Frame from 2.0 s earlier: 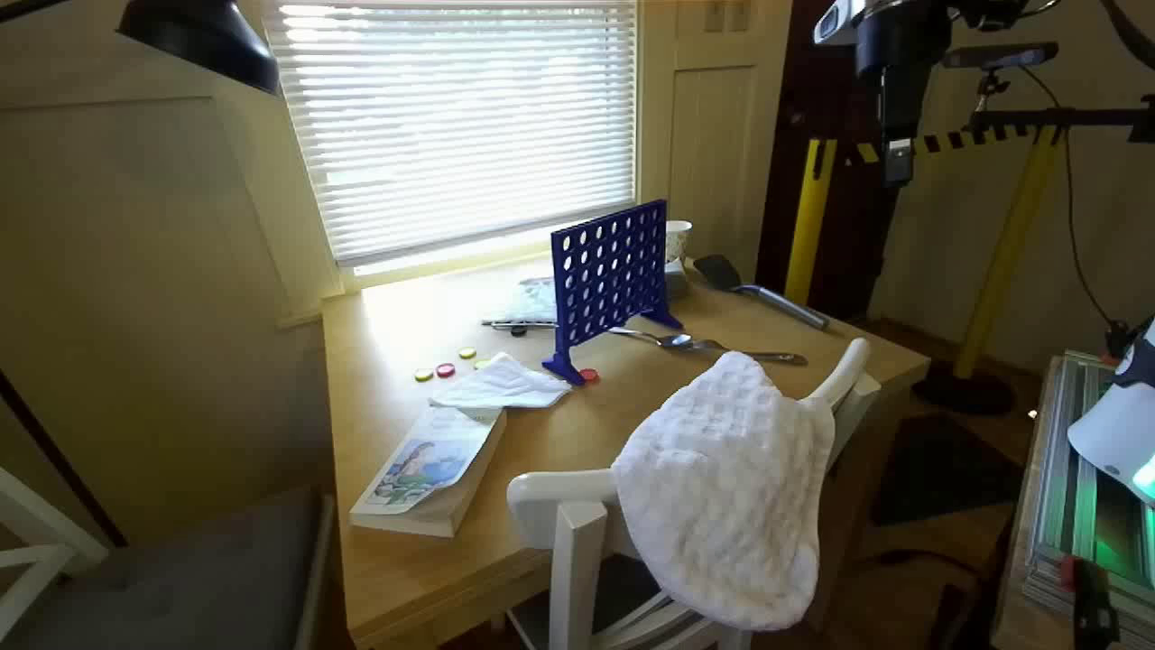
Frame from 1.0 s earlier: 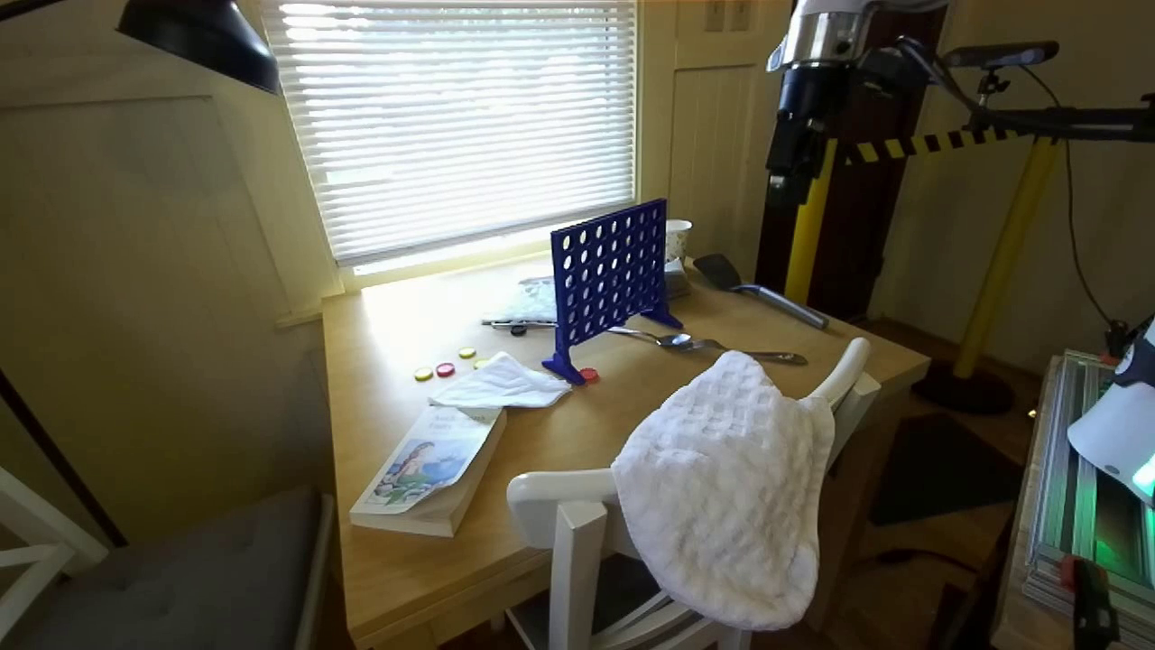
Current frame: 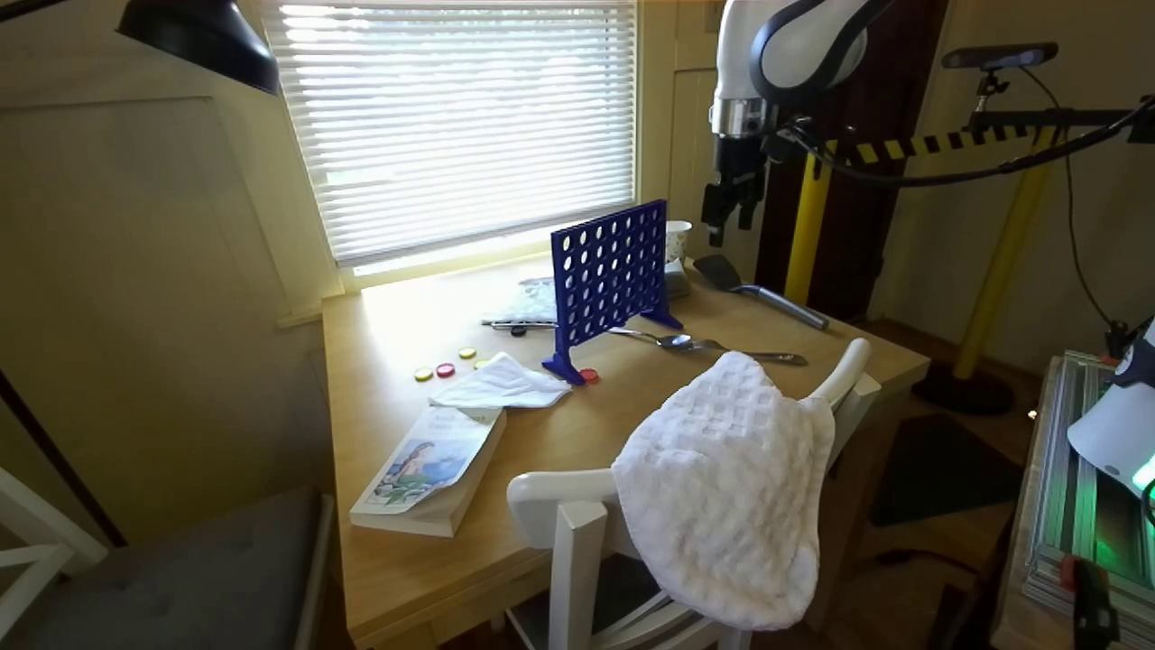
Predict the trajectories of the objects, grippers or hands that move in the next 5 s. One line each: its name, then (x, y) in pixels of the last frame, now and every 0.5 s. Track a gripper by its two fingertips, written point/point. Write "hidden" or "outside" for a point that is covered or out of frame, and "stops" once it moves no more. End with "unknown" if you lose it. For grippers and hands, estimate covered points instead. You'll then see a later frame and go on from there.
gripper: (742, 228)/(715, 245) (692, 257)/(667, 276) (656, 291)/(628, 307) (664, 303)/(627, 313) (670, 304)/(634, 316) (666, 317)/(635, 337) (659, 313)/(629, 335) (659, 336)/(628, 356) (660, 331)/(631, 353) (655, 326)/(632, 348) (656, 330)/(638, 345)

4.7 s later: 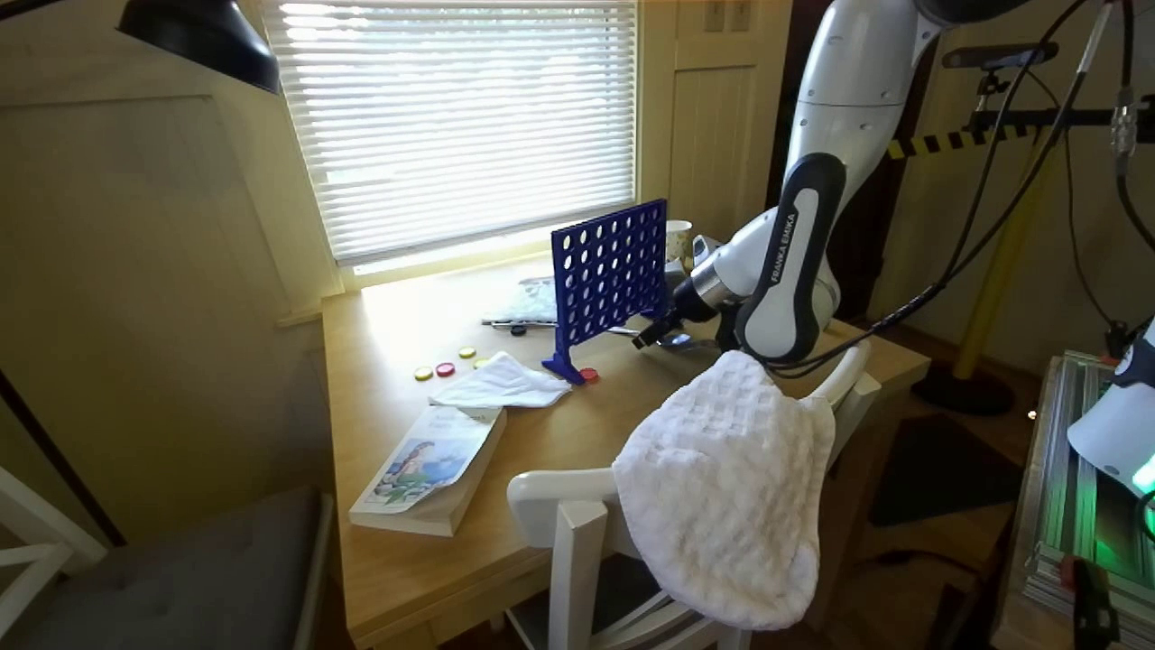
metal spoon: (655, 338) (655, 338) (652, 346) (649, 355) (646, 365) (669, 372) (691, 379) (695, 378) (674, 367) (652, 362) (634, 360)
gripper: (659, 325)/(636, 345) (651, 332)/(639, 342) (646, 334)/(644, 336) (636, 351)/(634, 352) (643, 364)/(641, 366) (665, 372)/(662, 374) (696, 379)/(694, 381) (705, 379)/(703, 382) (670, 366)/(669, 369) (640, 366)/(639, 369) (618, 364)/(617, 367)

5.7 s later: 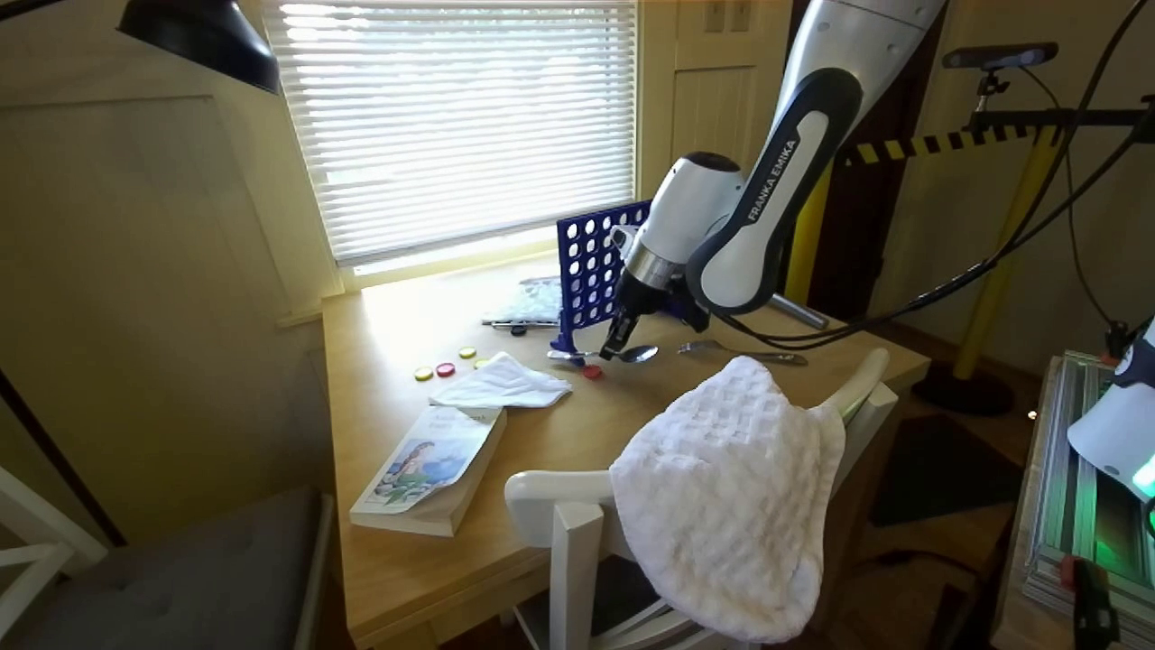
metal spoon: (608, 356) (596, 358) (573, 338) (555, 293) (543, 283) (508, 280) (496, 295) (518, 316) (524, 320) (524, 320) (511, 318)
gripper: (605, 354)/(605, 356) (598, 359)/(597, 361) (572, 342)/(572, 345) (550, 286)/(549, 288) (545, 286)/(544, 288) (507, 275)/(507, 278) (496, 297)/(497, 299) (518, 310)/(518, 312) (531, 319)/(532, 321) (531, 318)/(532, 321) (513, 317)/(514, 320)

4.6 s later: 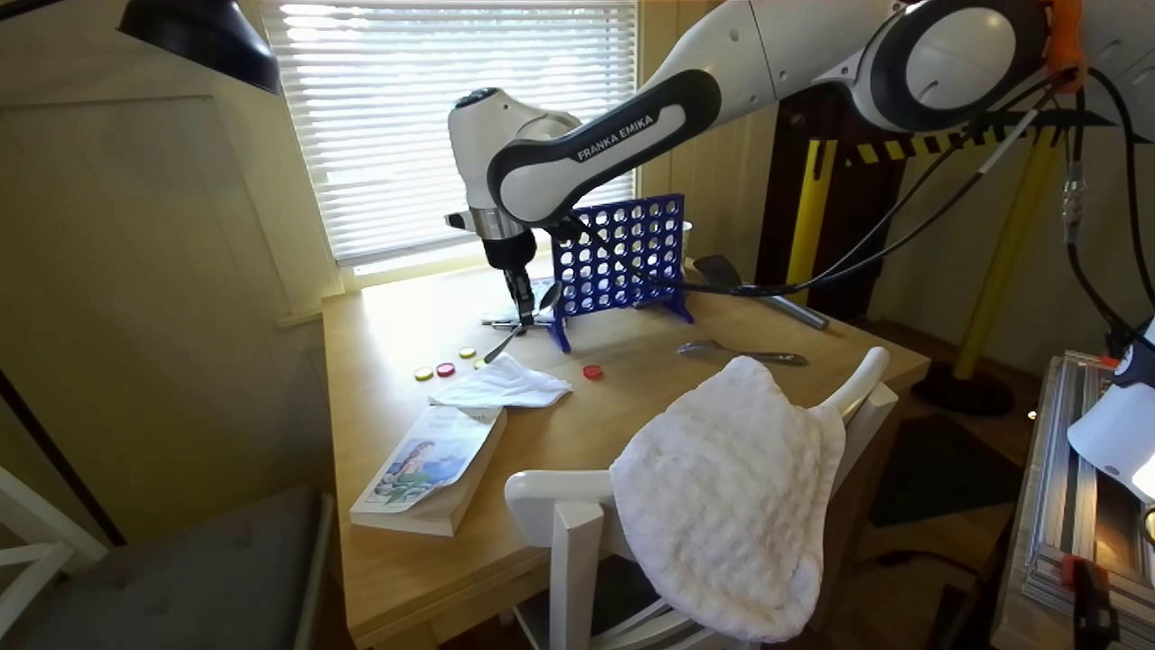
metal spoon: (525, 321) (509, 318) (509, 321) (525, 323) (552, 320) (553, 319) (532, 311) (542, 314) (562, 319) (582, 317) (608, 328)
small white cloth: (502, 385) (502, 385) (502, 385) (512, 387) (530, 390) (536, 392) (536, 392) (536, 392) (536, 392) (537, 395) (545, 402)
yellow game disc: (482, 365) (482, 365) (476, 367) (497, 366) (524, 364) (527, 361) (527, 361) (527, 361) (530, 361) (546, 364) (578, 373)
gripper: (528, 318)/(529, 321) (511, 317)/(512, 320) (510, 321)/(510, 324) (528, 321)/(529, 324) (558, 320)/(560, 323) (551, 315)/(552, 317) (525, 306)/(526, 309) (542, 311)/(542, 314) (564, 316)/(565, 318) (582, 317)/(582, 319) (613, 324)/(613, 327)

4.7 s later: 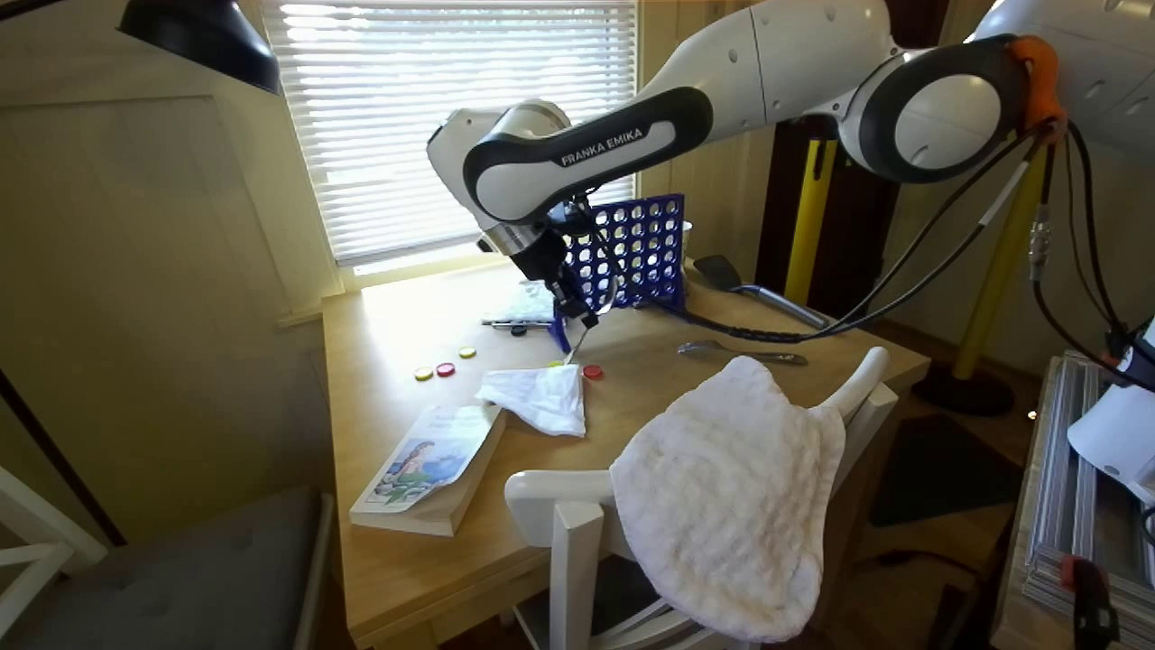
metal spoon: (592, 318) (621, 336) (630, 339) (572, 345) (522, 355) (511, 376) stops
yellow game disc: (558, 367) (595, 378) (614, 385) stops
gripper: (593, 319)/(594, 322) (628, 331)/(627, 334) (635, 329)/(634, 332) (576, 307)/(574, 310) (516, 359)/(514, 362) (504, 363)/(497, 371) (559, 304)/(533, 330) (629, 350)/(598, 384) (645, 355)/(614, 388) (655, 352)/(646, 385) (638, 334)/(641, 367)

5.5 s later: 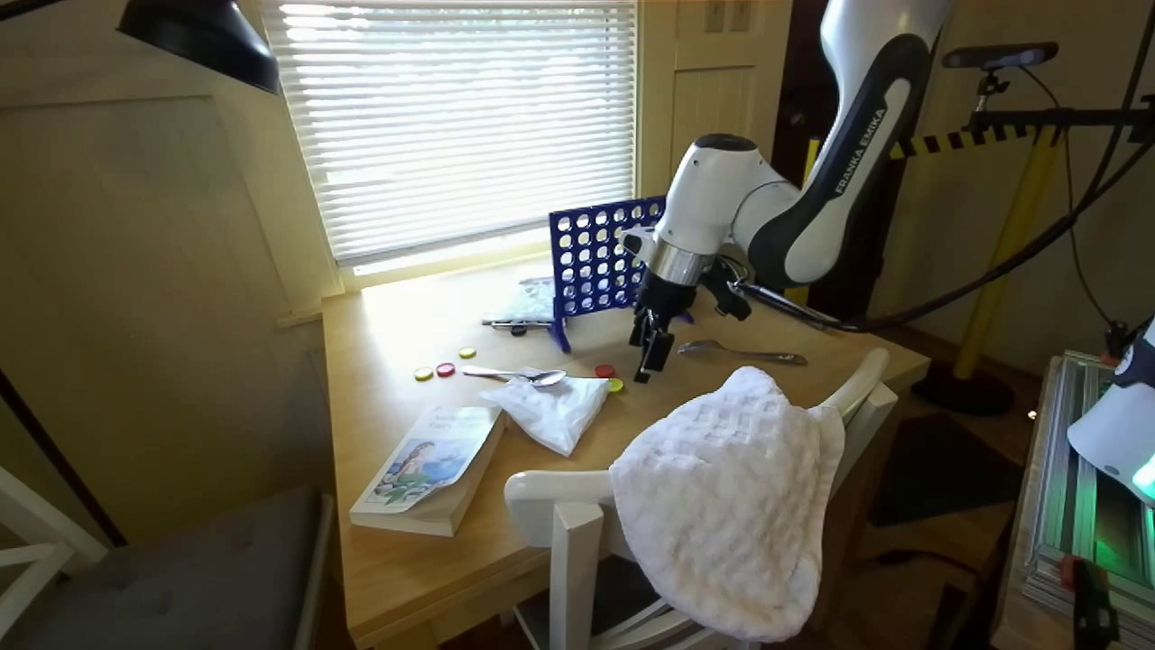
gripper: (634, 346)/(639, 380) (612, 362)/(622, 396) (596, 373)/(610, 404) (605, 377)/(619, 406) (609, 374)/(622, 403) (607, 373)/(618, 400) (602, 379)/(607, 392) (604, 371)/(609, 384) (608, 340)/(613, 360) (634, 346)/(643, 381) (631, 352)/(639, 384)

